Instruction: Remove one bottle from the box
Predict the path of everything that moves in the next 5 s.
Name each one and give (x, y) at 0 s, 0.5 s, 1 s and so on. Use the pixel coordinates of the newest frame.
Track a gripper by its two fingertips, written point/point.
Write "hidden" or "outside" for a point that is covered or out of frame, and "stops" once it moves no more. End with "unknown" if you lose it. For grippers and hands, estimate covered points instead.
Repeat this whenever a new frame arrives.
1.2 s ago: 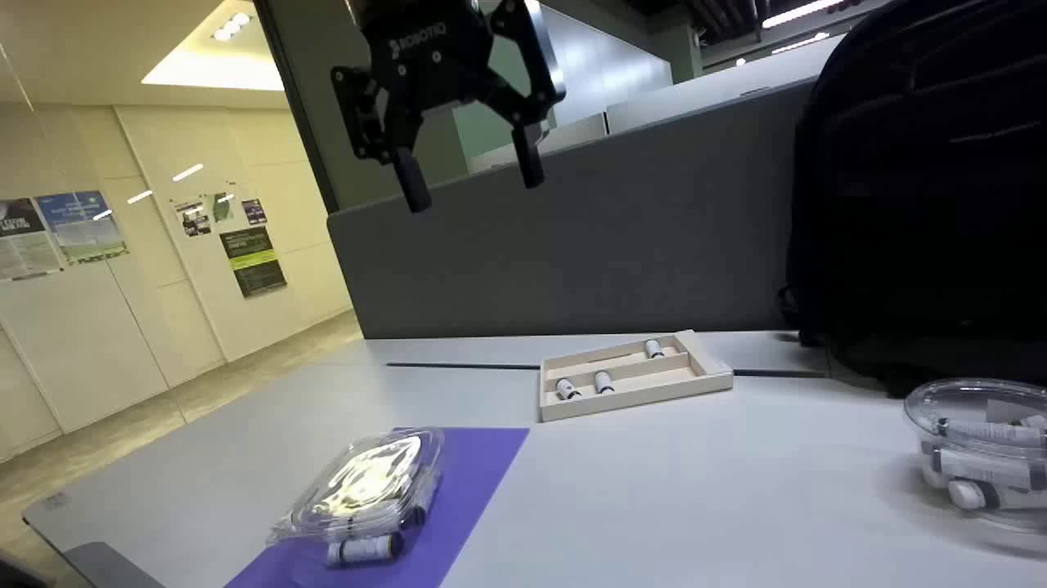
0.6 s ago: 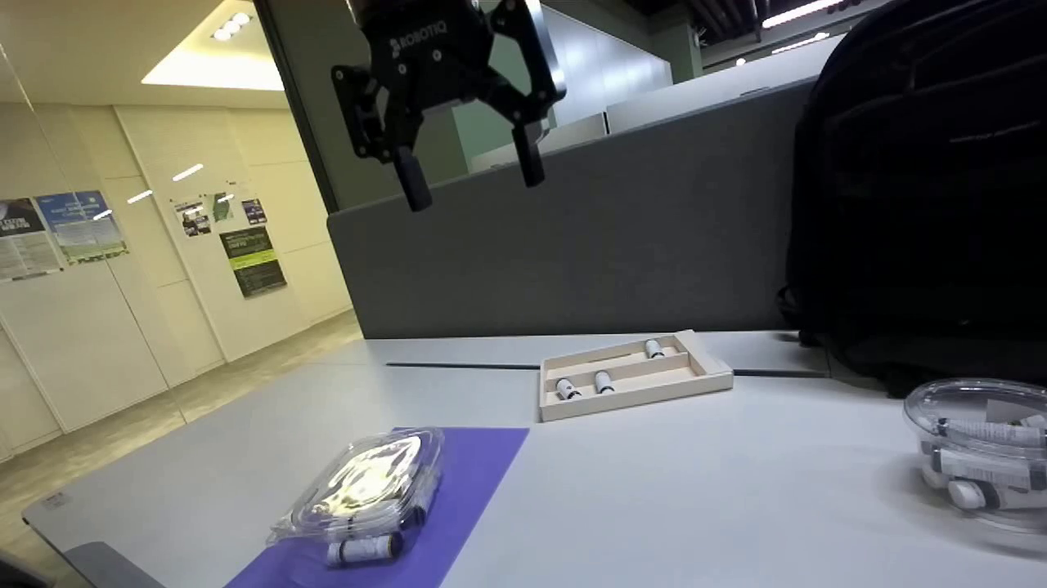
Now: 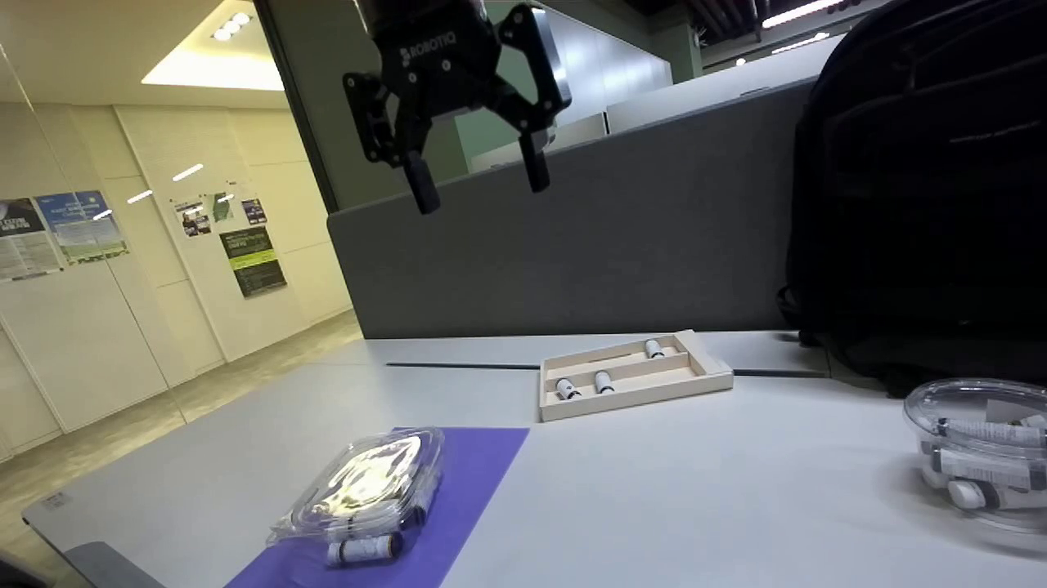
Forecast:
gripper: (541, 187)/(438, 209) (588, 211)/(502, 232) (594, 234)/(527, 256) (588, 275)/(530, 291) (596, 297)/(541, 313) (595, 319)/(540, 337) (594, 346)/(544, 366) (587, 361)/(539, 380) (597, 369)/(548, 386) stops

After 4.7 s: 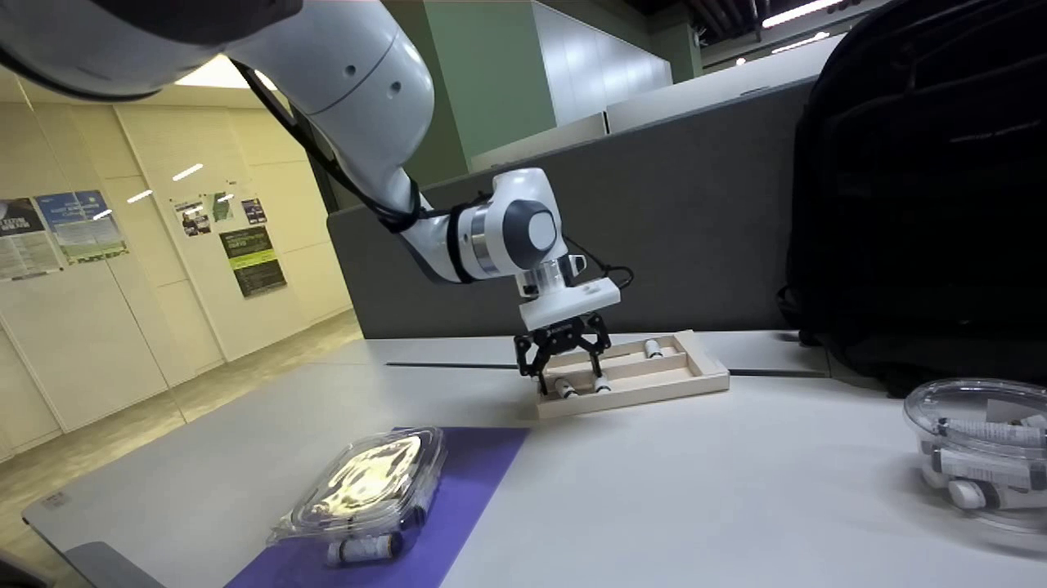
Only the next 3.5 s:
small white bottle with dark cap: (564, 389) (563, 389) (563, 389) (553, 378) (540, 373) (509, 403) (497, 439) (496, 441)
gripper: (596, 375)/(548, 392) (586, 379)/(550, 392) (570, 388)/(557, 394) (568, 385)/(555, 390) (542, 365)/(528, 372) (511, 400)/(497, 407) (499, 430)/(482, 439) (512, 394)/(470, 417)

